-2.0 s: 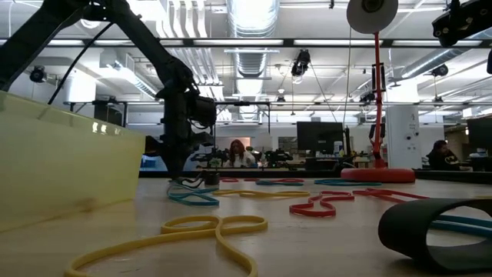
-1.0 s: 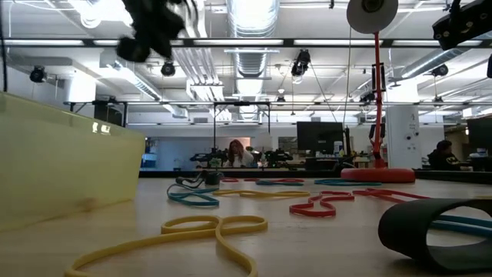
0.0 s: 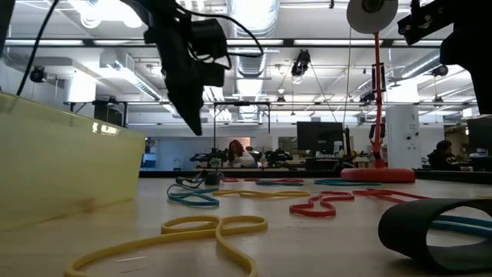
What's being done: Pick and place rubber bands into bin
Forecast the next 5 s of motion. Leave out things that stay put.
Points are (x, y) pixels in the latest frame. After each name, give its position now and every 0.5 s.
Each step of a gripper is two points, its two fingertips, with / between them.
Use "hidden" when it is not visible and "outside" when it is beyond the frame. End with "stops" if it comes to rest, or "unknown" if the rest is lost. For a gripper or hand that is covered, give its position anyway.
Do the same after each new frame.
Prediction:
small wide black rubber band: (211, 178) (211, 178) (208, 178) (205, 178) stops
robot's left gripper: (197, 131)/(196, 130) (202, 160)/(199, 161) (199, 171)/(196, 173) (197, 168)/(194, 171) (190, 168)/(185, 171) (191, 173)/(188, 175) (184, 174)/(184, 175) (163, 81)/(163, 81) outside outside outside
robot's right gripper: (489, 115)/outside (490, 118)/outside outside outside outside outside outside outside (484, 128)/(488, 119) (464, 130)/(476, 126) (432, 39)/(421, 75)

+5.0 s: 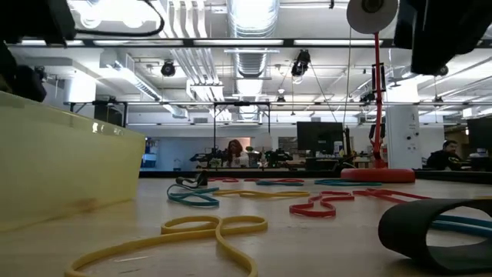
large wide black rubber band: (440, 235) (440, 235) (440, 235) (396, 201) (285, 117) (174, 34) (48, 24) hidden hidden hidden hidden
robot's left gripper: outside outside outside outside outside outside outside outside (62, 13)/(46, 0) (156, 89)/(150, 83) (196, 118)/(190, 116)
robot's right gripper: (432, 39)/(421, 75) outside/(441, 104) outside/(379, 176) outside/(438, 251) (405, 210)/(404, 210) (184, 30)/(185, 31) (45, 29)/(48, 32) outside/(78, 28) (236, 8)/(254, 19) (321, 38)/(335, 43) (445, 85)/(456, 80)

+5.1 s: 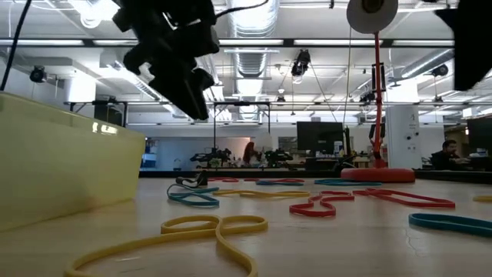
twisted black rubber band: (190, 181) (190, 181) (190, 181) (192, 181) (194, 180) (196, 180) (176, 118) (161, 72) hidden hidden hidden
robot's left gripper: (202, 117)/(194, 116) (206, 151)/(196, 150) (195, 168)/(183, 166) (204, 167)/(193, 167) (198, 173)/(187, 173) (197, 174)/(196, 174) (192, 150)/(192, 150) (92, 30)/(92, 30) outside outside (53, 53)/(31, 30)
robot's right gripper: (462, 93)/(471, 86) outside outside outside outside outside outside (450, 119)/(461, 109) (376, 134)/(385, 129) (371, 134)/(380, 129) (230, 133)/(250, 142)

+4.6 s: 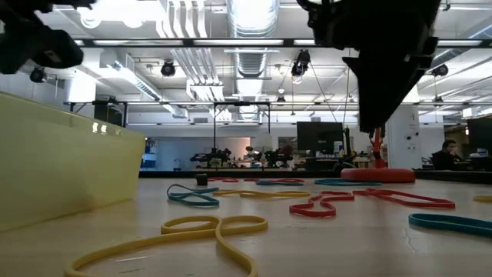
yellow rubber band: (485, 199) (485, 199) (485, 199) (485, 199) (485, 199) (485, 199) (484, 200) (480, 200) (377, 153) (210, 75) (76, 15)
robot's left gripper: (8, 73)/outside (59, 47)/(40, 24) (81, 37)/(70, 17) (82, 52)/(67, 35) (82, 64)/(66, 49) (89, 66)/(75, 52) (90, 68)/(76, 54) (90, 68)/(77, 55) (91, 68)/(77, 54) (92, 66)/(76, 53) (97, 36)/(78, 13)
robot's right gripper: (364, 134)/(374, 130) (211, 133)/(231, 143) (239, 150)/(255, 152) (460, 133)/(448, 135) outside outside outside outside (408, 90)/(408, 90) (221, 23)/(221, 23) (104, 10)/(104, 10)

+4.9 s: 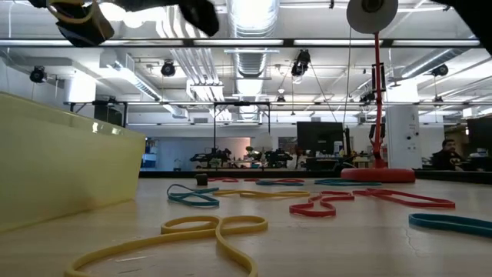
yellow rubber band: (77, 13) (74, 23) (70, 32) (76, 34) hidden hidden hidden hidden hidden hidden hidden
robot's left gripper: (99, 40)/(82, 20) (89, 35)/outside (97, 44)/(74, 19) (93, 54)/(92, 54) (20, 63)/(20, 63) outside outside stops
robot's right gripper: (121, 6)/(121, 6) (102, 16)/(102, 16) (102, 21)/(102, 21) (96, 11)/(96, 11) outside/(102, 9) (251, 21)/(262, 46) outside outside outside outside outside

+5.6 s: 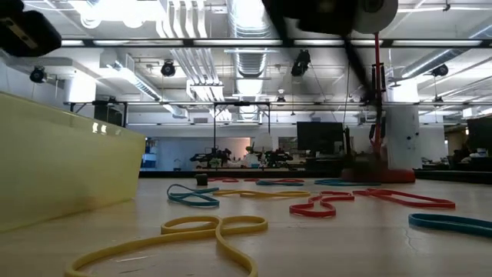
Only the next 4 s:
long black rubber band: (343, 91) (123, 51) (71, 60) (79, 70) (67, 82) hidden hidden hidden hidden
robot's left gripper: outside (61, 26)/(40, 6) (90, 8)/outside (107, 42)/(87, 19) (96, 49)/(96, 49) outside outside outside outside
robot's right gripper: (296, 14)/(296, 15) outside outside outside outside (219, 39)/(232, 57) (425, 34)/(395, 66) outside outside

